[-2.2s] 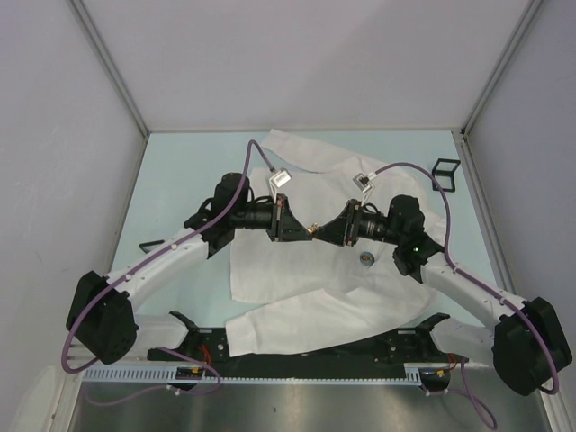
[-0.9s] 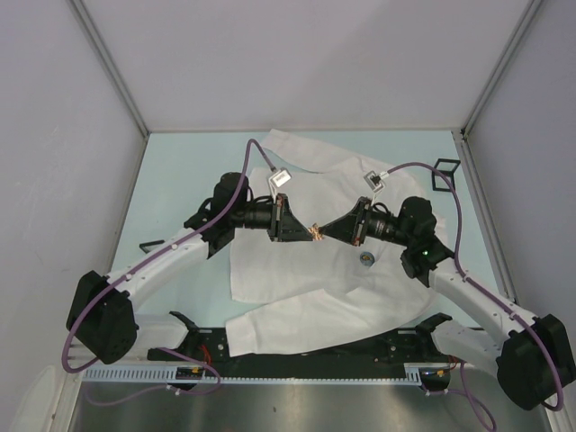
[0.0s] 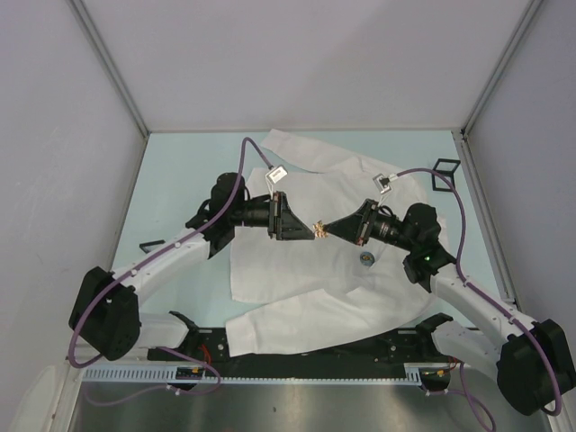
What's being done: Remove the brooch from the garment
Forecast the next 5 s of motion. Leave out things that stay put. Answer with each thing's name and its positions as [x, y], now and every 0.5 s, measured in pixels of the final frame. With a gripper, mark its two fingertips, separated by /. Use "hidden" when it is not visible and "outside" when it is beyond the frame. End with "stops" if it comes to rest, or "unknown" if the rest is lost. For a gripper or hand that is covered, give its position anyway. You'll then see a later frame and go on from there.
robot's left gripper: [312, 233]/[314, 235] [312, 235]/[313, 236] [312, 234]/[312, 234] [312, 235]/[312, 235] [312, 234]/[312, 234] [312, 233]/[312, 233] [312, 233]/[312, 233] [312, 233]/[312, 233] [312, 238]/[312, 238] [306, 232]/[306, 232] [220, 236]/[220, 236]
robot's right gripper: [324, 227]/[324, 227] [321, 229]/[321, 229] [320, 230]/[320, 230] [321, 231]/[323, 230] [318, 232]/[319, 232] [317, 232]/[318, 231] [319, 230]/[320, 230] [320, 232]/[323, 230] [327, 236]/[331, 234] [337, 232]/[342, 233] [347, 233]/[353, 234]

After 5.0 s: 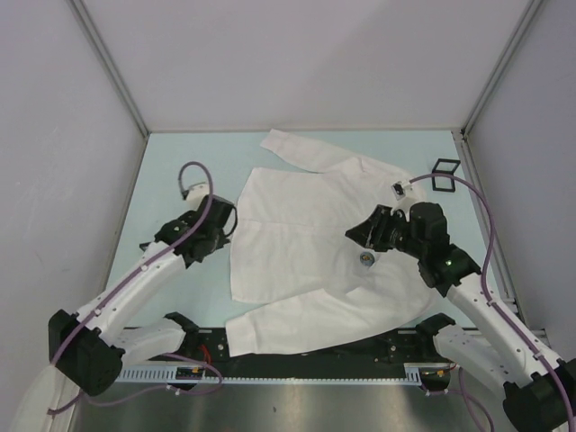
robot's left gripper: [214, 238]/[214, 238] [174, 263]/[174, 263] [158, 264]/[158, 264] [154, 265]/[154, 265] [156, 260]/[156, 260] [154, 261]/[154, 261] [156, 264]/[156, 264] [150, 268]/[158, 263] [145, 267]/[166, 253] [194, 235]/[224, 222] [321, 219]/[343, 224]
robot's right gripper: [347, 233]/[353, 234] [337, 227]/[343, 229] [334, 220]/[339, 221] [334, 220]/[339, 222] [337, 219]/[342, 220] [340, 220]/[346, 221] [342, 220]/[348, 220] [342, 220]/[348, 221] [342, 221]/[347, 222] [347, 233]/[354, 234] [379, 247]/[387, 250]

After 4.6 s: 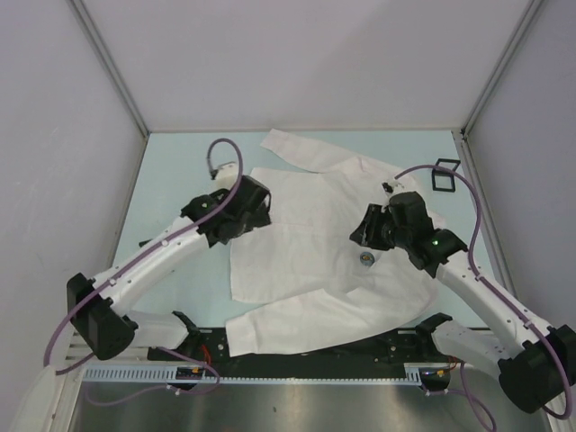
robot's left gripper: [226, 225]/[258, 216] [336, 225]/[354, 230] [356, 243]/[372, 246] [356, 247]/[370, 251] [363, 257]/[372, 261] [369, 254]/[376, 256] [360, 252]/[365, 254] [360, 253]/[362, 254] [360, 254]/[360, 254] [357, 253]/[365, 255] [350, 253]/[363, 251]
robot's right gripper: [352, 237]/[361, 238] [383, 255]/[390, 258] [375, 252]/[378, 253] [376, 257]/[378, 258] [379, 264]/[380, 265] [383, 260]/[385, 262] [375, 251]/[377, 252] [373, 255]/[376, 256] stops

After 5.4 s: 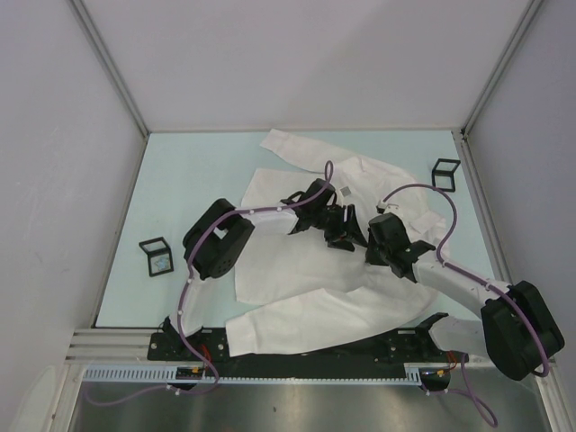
robot's left gripper: [355, 250]/[367, 246] [355, 249]/[366, 245] [356, 253]/[364, 250] [358, 260]/[364, 259] [360, 256]/[365, 255] [361, 253]/[363, 253] [363, 249]/[364, 249] [360, 252]/[362, 251] stops
robot's right gripper: [367, 254]/[370, 255] [352, 254]/[359, 254] [357, 250]/[365, 251] [375, 246]/[377, 246] [370, 250]/[370, 250] [370, 251]/[370, 251] [370, 253]/[370, 253] [370, 253]/[370, 253] [369, 254]/[369, 254] [366, 256]/[366, 256] [364, 257]/[364, 257]

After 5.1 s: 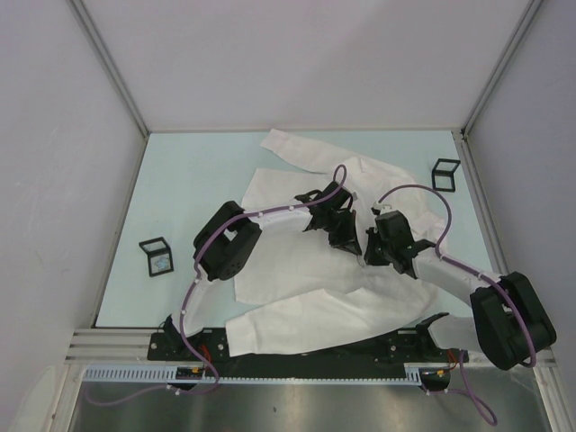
round blue brooch with white back: [360, 260] [358, 261] [356, 260] [351, 257] [347, 258] [349, 242] [327, 212] [325, 224] stops
robot's left gripper: [361, 254]/[361, 254] [360, 255]/[360, 255] [362, 251]/[362, 251] [355, 242]/[355, 242] [349, 253]/[349, 253] [350, 232]/[350, 232] [325, 208]/[325, 208] [320, 219]/[320, 219] stops
robot's right gripper: [364, 257]/[364, 257] [361, 257]/[361, 257] [372, 244]/[372, 244] [377, 248]/[377, 248] [388, 255]/[388, 255] [415, 257]/[415, 257] [401, 239]/[412, 247] [330, 249]/[337, 243] [323, 239]/[326, 235] [329, 234]/[331, 228] [329, 231]/[331, 225]

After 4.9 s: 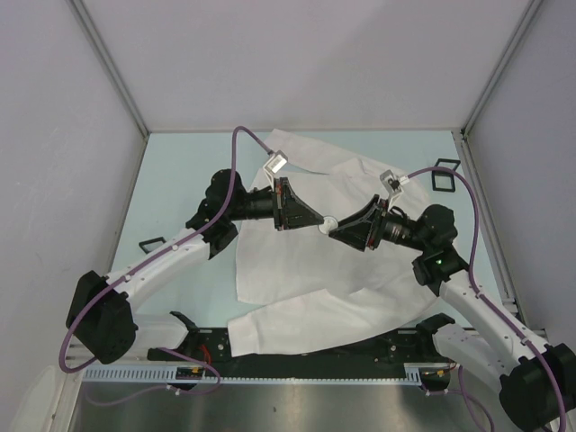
round blue brooch with white back: [328, 225] [328, 224] [326, 221] [324, 221] [322, 221] [321, 217] [317, 216] [308, 206] [302, 202] stops
robot's left gripper: [323, 218]/[323, 218] [323, 218]/[323, 218] [322, 217]/[322, 217] [321, 216]/[321, 216] [319, 215]/[319, 215] [317, 213]/[317, 213] [312, 212]/[312, 212] [302, 204]/[302, 204] [298, 205]/[298, 205] [302, 209]/[302, 209] [301, 209]/[301, 209]
robot's right gripper: [330, 231]/[332, 226] [327, 230]/[329, 225] [325, 226]/[326, 223] [321, 222]/[323, 220] [321, 221]/[321, 221] [331, 220]/[335, 220] [333, 218]/[338, 219] [325, 201]/[329, 207] [317, 198]/[319, 202] [309, 200]/[310, 203] [306, 201]/[307, 203]

